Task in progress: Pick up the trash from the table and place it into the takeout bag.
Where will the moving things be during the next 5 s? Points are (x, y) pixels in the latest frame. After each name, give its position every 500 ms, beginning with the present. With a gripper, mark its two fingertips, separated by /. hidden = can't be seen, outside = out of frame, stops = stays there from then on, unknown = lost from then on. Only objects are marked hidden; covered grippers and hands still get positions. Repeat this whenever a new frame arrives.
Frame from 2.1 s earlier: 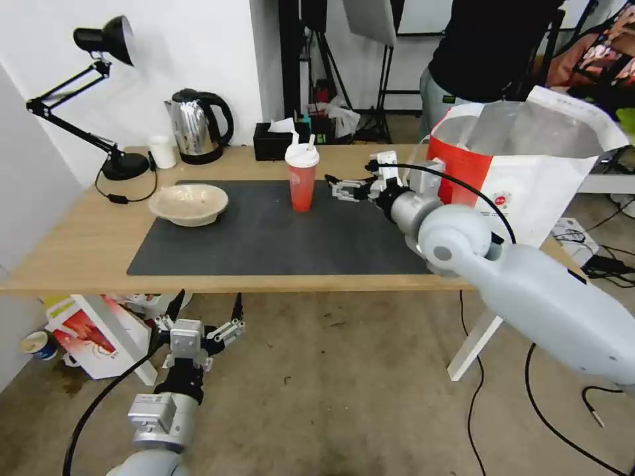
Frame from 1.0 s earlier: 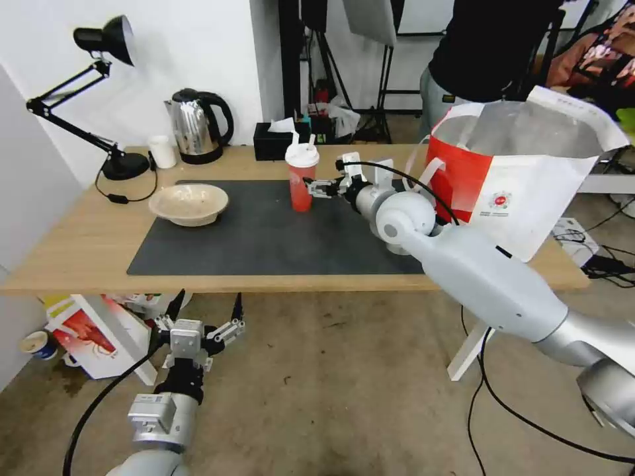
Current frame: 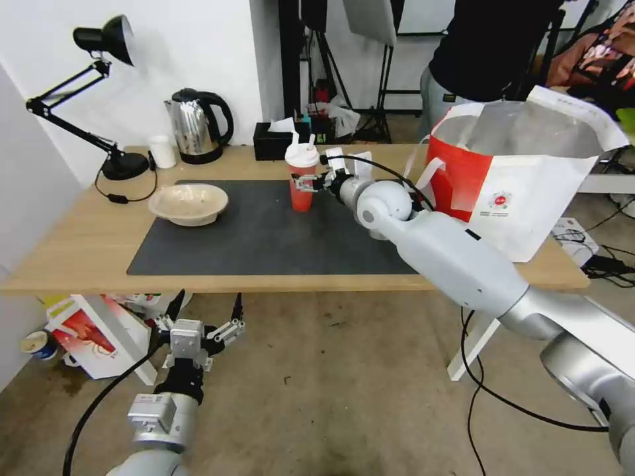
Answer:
red drink cup with white lid: (302, 177) (302, 177) (302, 177) (301, 177) (302, 171) (305, 158) (327, 115) (369, 91) (421, 86) (473, 81) (501, 73)
robot's right gripper: (326, 166)/(292, 175) (323, 166)/(290, 174) (315, 167)/(283, 176) (311, 169)/(285, 175) (307, 173)/(295, 176) (307, 155)/(304, 155) (325, 107)/(322, 107) (370, 76)/(366, 76) (424, 76)/(421, 77) (479, 76)/(476, 76) (502, 70)/(498, 70)

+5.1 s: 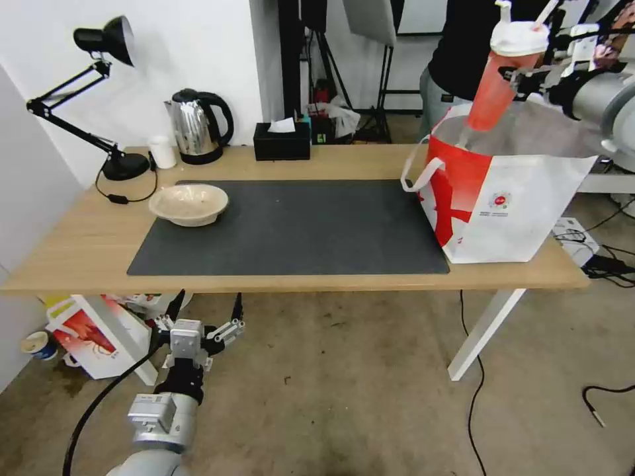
red drink cup with white lid: (506, 71) (512, 77) (513, 99) (521, 108) (525, 118) (509, 134) hidden hidden hidden hidden hidden
robot's right gripper: (509, 67)/(505, 68) (513, 76)/(509, 76) (516, 96)/(512, 96) (529, 99)/(524, 100) (552, 96)/(522, 103) (578, 87)/(518, 103) (591, 82)/(528, 101) (594, 81)/(530, 103) (592, 59)/(526, 75) outside (511, 5)/outside

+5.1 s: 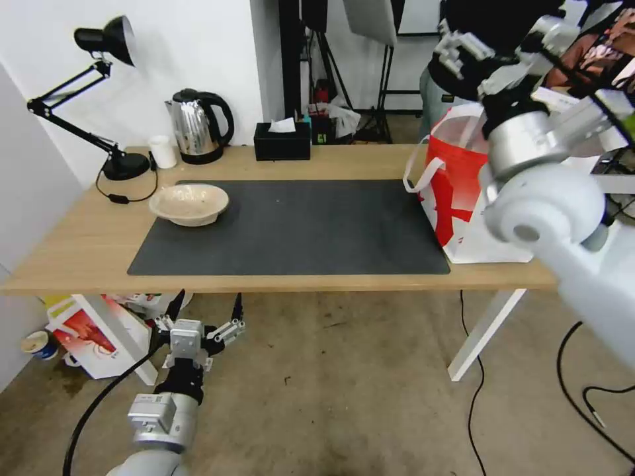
robot's right gripper: (495, 16)/(438, 4) (470, 49)/(415, 38) (440, 107)/(390, 102) (436, 158)/(383, 163) (460, 206)/(403, 209) (487, 238)/(424, 236) (488, 256)/(425, 254) (481, 274)/(420, 272) (469, 289)/(412, 286) (466, 296)/(409, 294) (461, 302)/(406, 300)

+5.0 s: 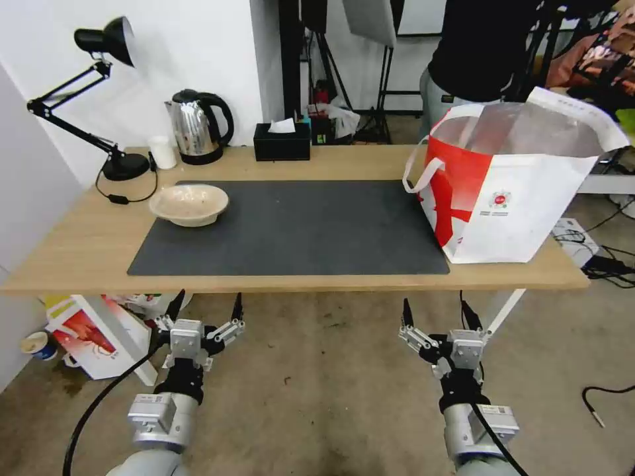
robot's left gripper: (186, 293)/(239, 295) (186, 293)/(239, 295) (186, 293)/(239, 295) (186, 293)/(239, 295) (186, 293)/(239, 295) (186, 293)/(239, 295) (183, 291)/(237, 292) (175, 282)/(226, 276) (175, 270)/(223, 259) (174, 265)/(216, 248) (155, 252)/(191, 230)

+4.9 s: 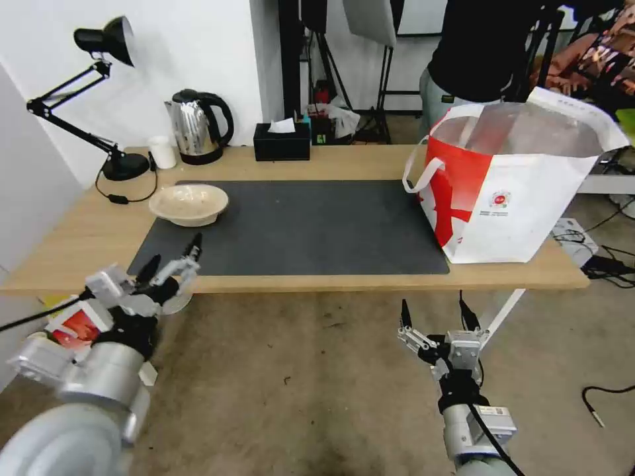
robot's left gripper: (159, 256)/(197, 234) (142, 243)/(175, 217) (141, 234)/(165, 201) (147, 226)/(166, 189) (131, 212)/(156, 177) (129, 211)/(155, 177) (140, 218)/(163, 184) (147, 230)/(164, 194) (155, 229)/(170, 193) (147, 224)/(162, 188) (152, 217)/(167, 182)

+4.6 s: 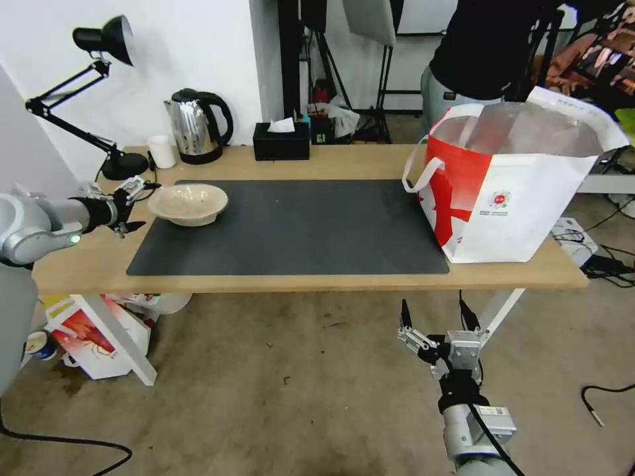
robot's left gripper: (146, 222)/(161, 187) (154, 216)/(168, 181) (152, 217)/(167, 182) (150, 218)/(164, 184) (154, 216)/(167, 182) (156, 215)/(168, 182) (162, 218)/(175, 185) (165, 219)/(178, 186) (171, 212)/(178, 192) (175, 204)/(175, 203) (169, 205)/(169, 205)

